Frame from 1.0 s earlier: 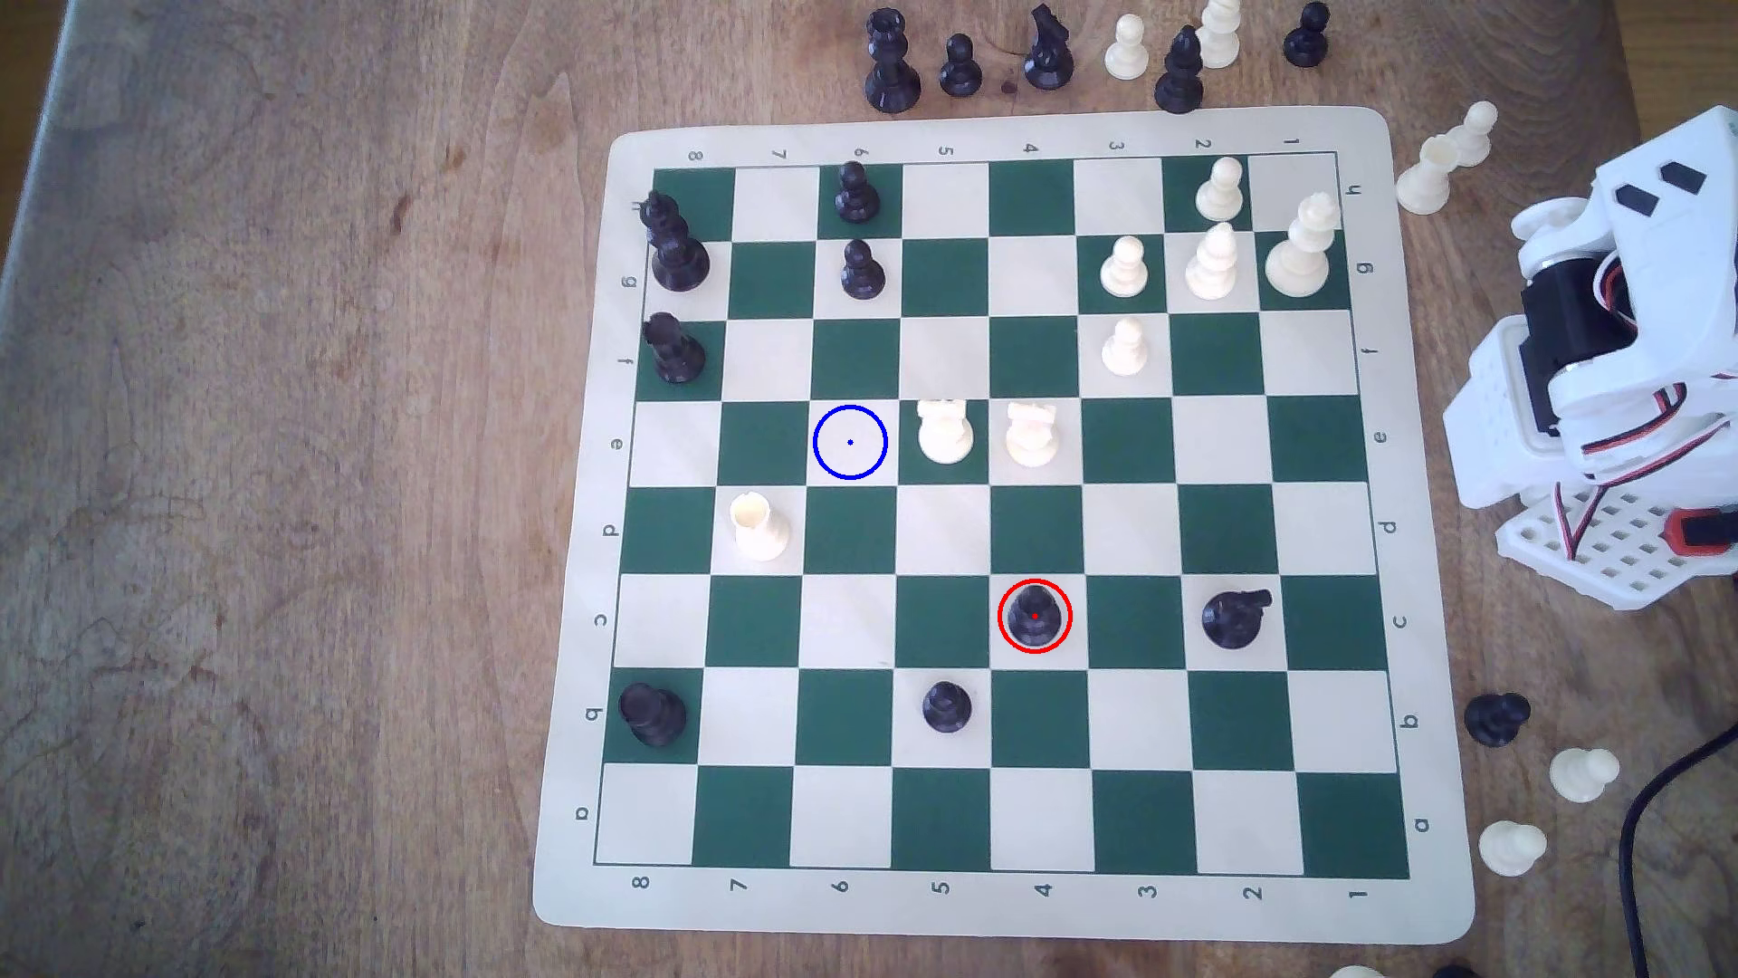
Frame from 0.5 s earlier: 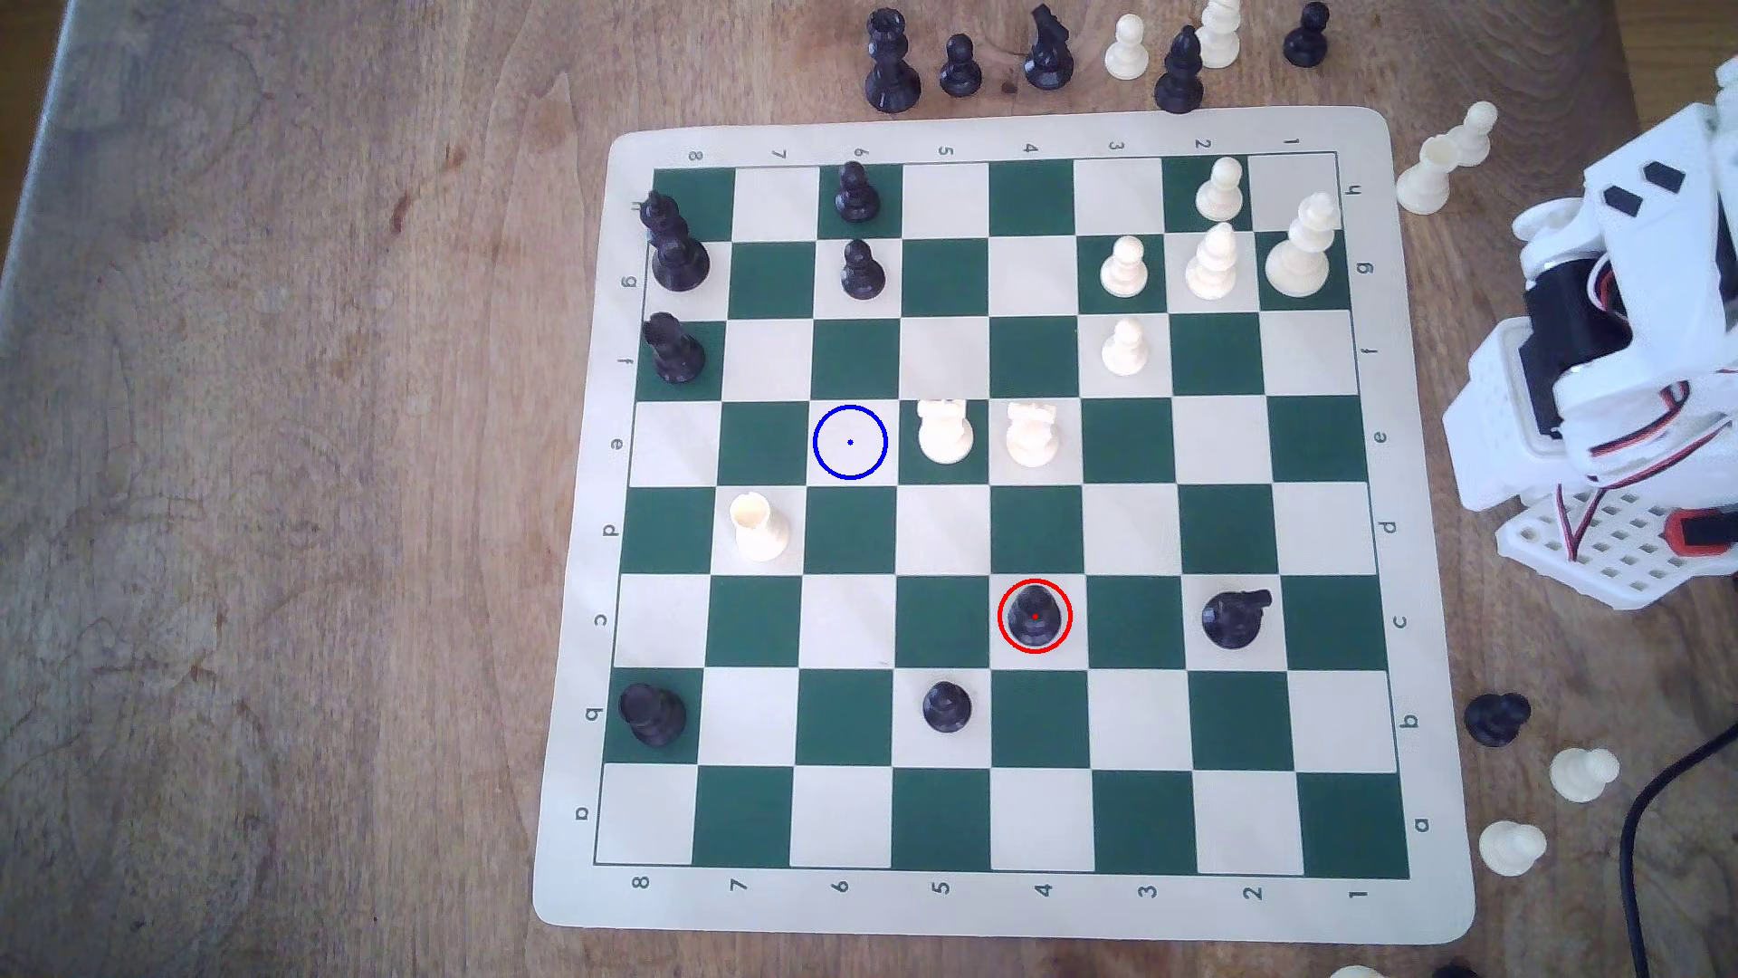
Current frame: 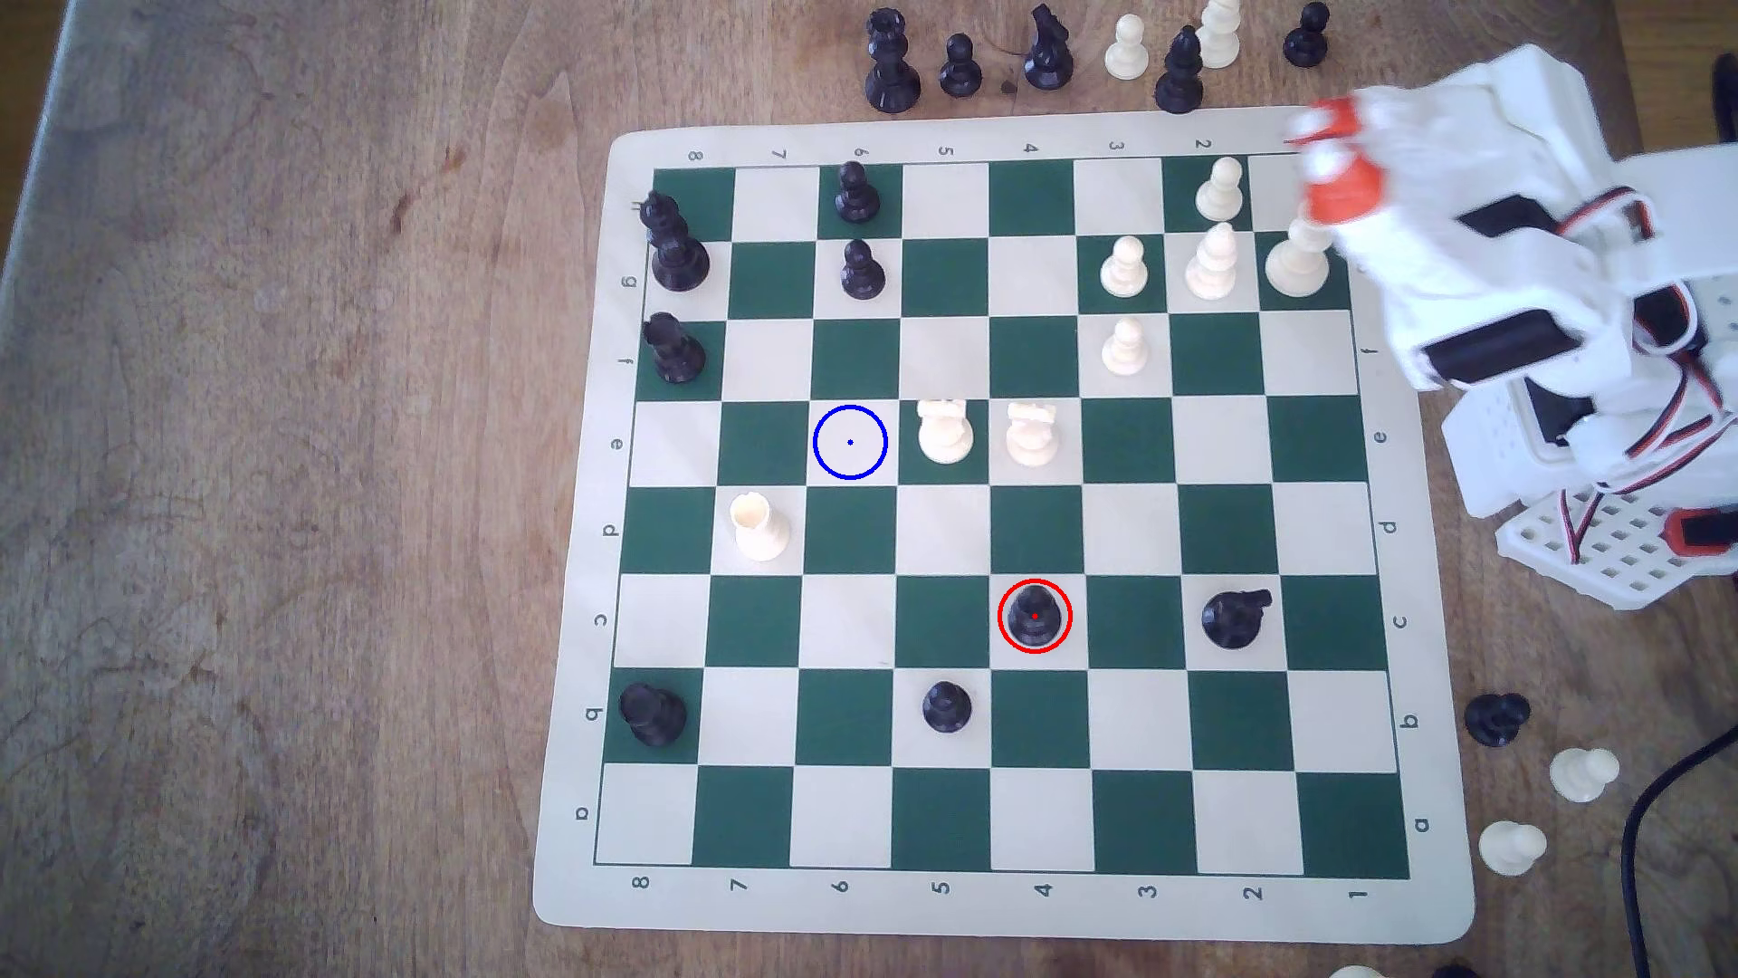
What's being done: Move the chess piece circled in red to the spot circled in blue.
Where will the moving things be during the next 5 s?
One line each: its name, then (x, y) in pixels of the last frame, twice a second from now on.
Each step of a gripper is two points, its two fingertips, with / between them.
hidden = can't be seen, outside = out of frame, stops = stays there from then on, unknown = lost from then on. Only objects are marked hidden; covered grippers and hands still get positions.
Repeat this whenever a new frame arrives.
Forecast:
black bishop: (1032, 617) (1032, 617) (1032, 617) (1032, 617) (1032, 617) (1032, 617) (972, 560) (912, 504) (880, 471) (866, 453) (853, 436)
gripper: (1295, 198)/(1295, 197) (1065, 439)/(1064, 435) (1104, 588)/(1078, 540) (1074, 606)/(1049, 562) (1027, 611)/(1007, 569) (1025, 640)/(1008, 607) (1033, 644)/(1024, 627) (973, 576)/(965, 556) (836, 447)/(833, 428) (830, 431)/(828, 414) (831, 451)/(829, 434)

